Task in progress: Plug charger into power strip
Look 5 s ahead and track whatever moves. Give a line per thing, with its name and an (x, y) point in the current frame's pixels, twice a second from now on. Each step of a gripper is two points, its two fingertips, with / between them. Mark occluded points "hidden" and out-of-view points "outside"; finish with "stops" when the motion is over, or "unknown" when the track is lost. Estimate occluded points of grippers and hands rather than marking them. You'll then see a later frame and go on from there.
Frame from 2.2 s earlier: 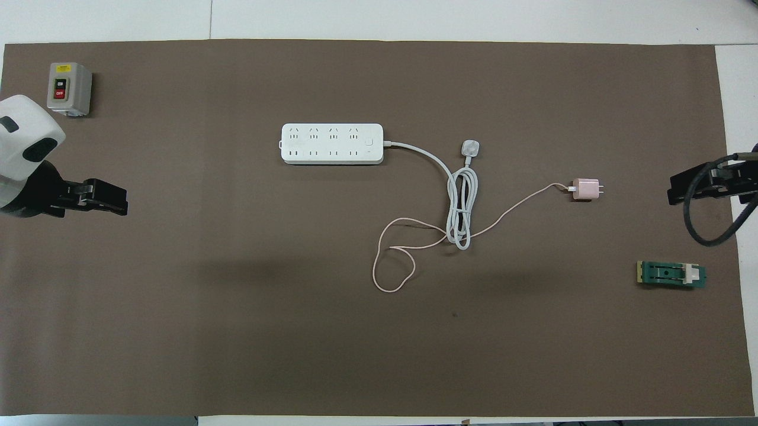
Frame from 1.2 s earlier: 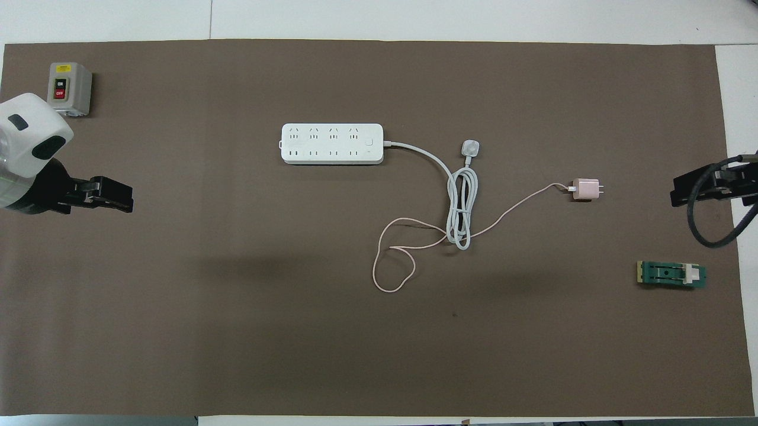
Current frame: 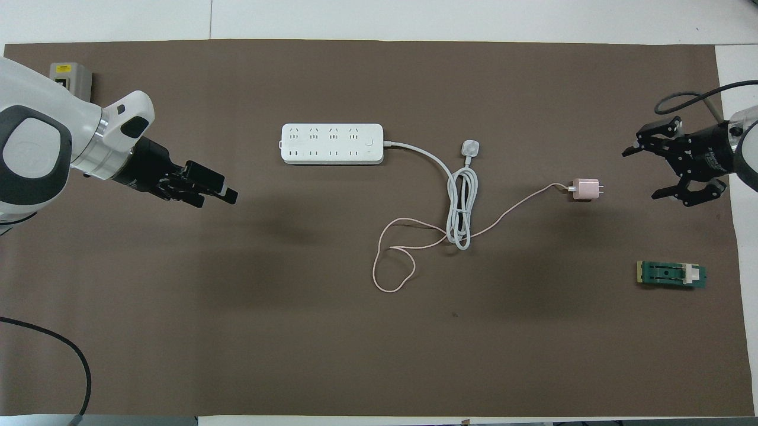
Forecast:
pink charger with cable: (586, 189) (586, 189) (586, 189) (586, 189) (586, 189) (586, 189) (583, 185) (572, 177) (523, 154) (457, 147) (396, 150)
robot's left gripper: (234, 196)/(204, 201) (262, 171)/(259, 187) (294, 162)/(302, 178) (302, 143)/(312, 159) (313, 137)/(320, 153) (338, 136)/(343, 153) (347, 135)/(349, 152) stops
robot's right gripper: (652, 192)/(625, 153) (604, 194)/(591, 153) (592, 198)/(582, 158) (596, 207)/(586, 167) (595, 209)/(586, 170) (590, 205)/(583, 171) (587, 199)/(581, 178) (575, 188)/(569, 167) (522, 167)/(517, 144) (455, 160)/(451, 136) (397, 163)/(394, 140)

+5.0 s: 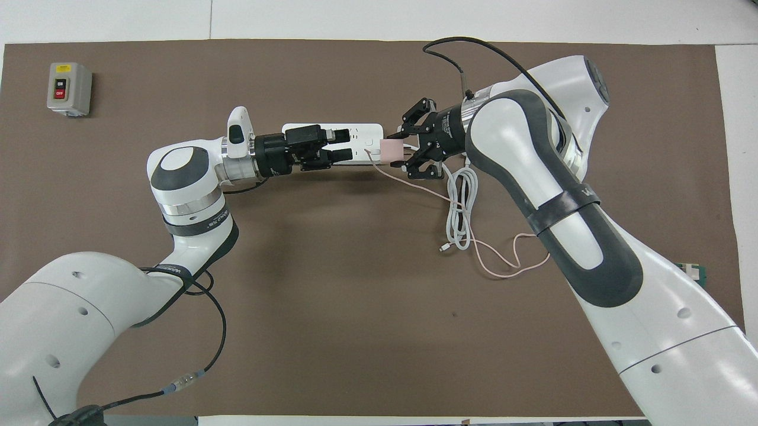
pink charger with cable: (392, 150) (364, 136) (347, 148) (349, 146) (351, 144) (351, 143) (336, 139) (302, 135) (241, 143) (154, 160) (86, 166)
robot's left gripper: (347, 133)/(350, 151) (346, 133)/(349, 150) (346, 134)/(349, 152) (346, 134)/(349, 151) (353, 140)/(354, 147) (353, 140)/(354, 146) (345, 136)/(345, 142) (305, 133)/(301, 141) (256, 139)/(246, 148) (167, 161)/(154, 167) (81, 172)/(65, 172)
robot's right gripper: (394, 164)/(392, 140) (364, 149)/(365, 125) (350, 159)/(350, 136) (352, 157)/(352, 134) (353, 156)/(353, 133) (353, 156)/(353, 133) (358, 167)/(356, 121) (367, 165)/(365, 120) (425, 144)/(422, 97) (467, 139)/(458, 90) (524, 145)/(502, 98)

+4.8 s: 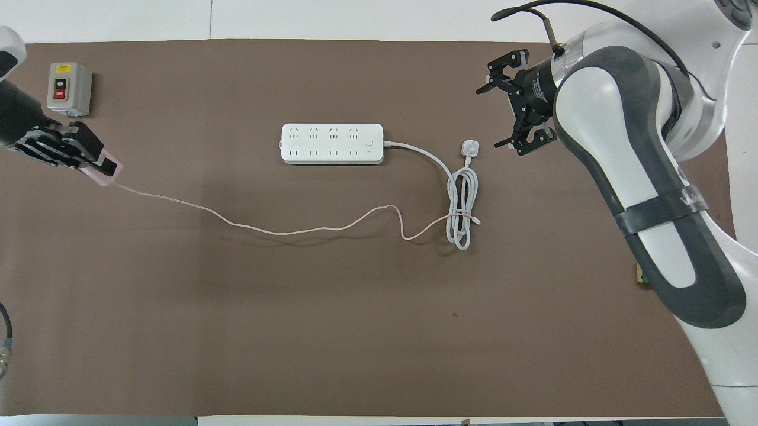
pink charger with cable: (102, 169) (71, 163) (83, 162) (103, 151) (186, 120) (253, 125) (271, 132) (274, 136) (209, 120) (160, 152) (220, 135)
robot's left gripper: (113, 170)/(98, 172) (77, 163)/(61, 165) (91, 160)/(73, 165) (115, 144)/(97, 155) (195, 114)/(187, 132) (251, 118)/(252, 134) (270, 126)/(273, 141) (274, 129)/(277, 144) (208, 112)/(204, 128) (154, 152)/(140, 164) (223, 130)/(215, 145)
robot's right gripper: (497, 141)/(481, 93) (544, 147)/(515, 105) (589, 145)/(546, 116) (638, 138)/(584, 124) (689, 130)/(628, 126) (730, 146)/(662, 147) (757, 163)/(685, 169) outside/(696, 174) stops

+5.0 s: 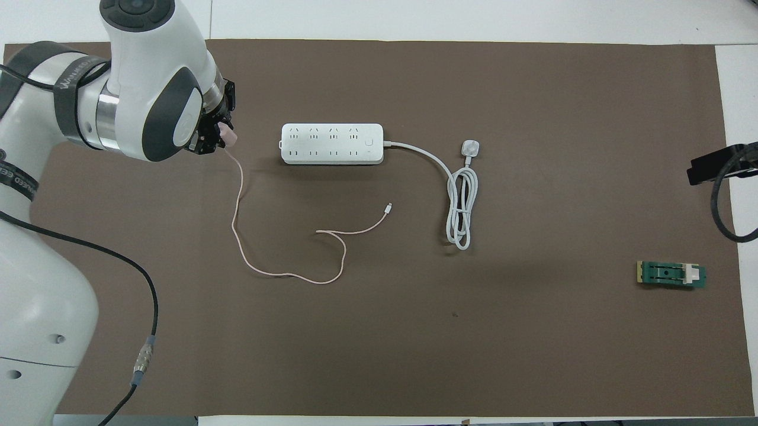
pink charger with cable: (225, 134) (257, 132) (279, 142) (283, 147) (290, 148) (291, 148) (289, 149) (288, 149) hidden hidden hidden
robot's left gripper: (225, 128)/(218, 143) (260, 127)/(259, 143) (279, 135)/(279, 150) (283, 137)/(283, 152) stops

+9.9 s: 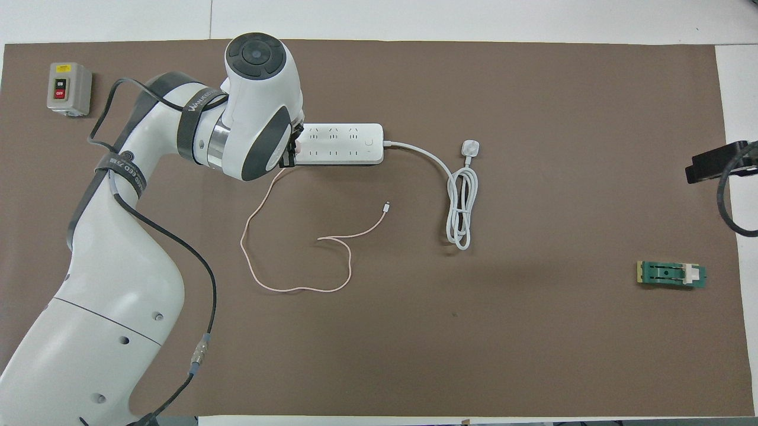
robot's left gripper: (288, 139)/(290, 153) (286, 137)/(287, 151) (287, 141)/(289, 155) (290, 142)/(291, 157) (291, 143)/(292, 158) (291, 144)/(292, 158) (292, 144)/(293, 159) (287, 124)/(289, 165) (234, 111)/(217, 157) (139, 116)/(85, 139) (106, 156)/(46, 165)

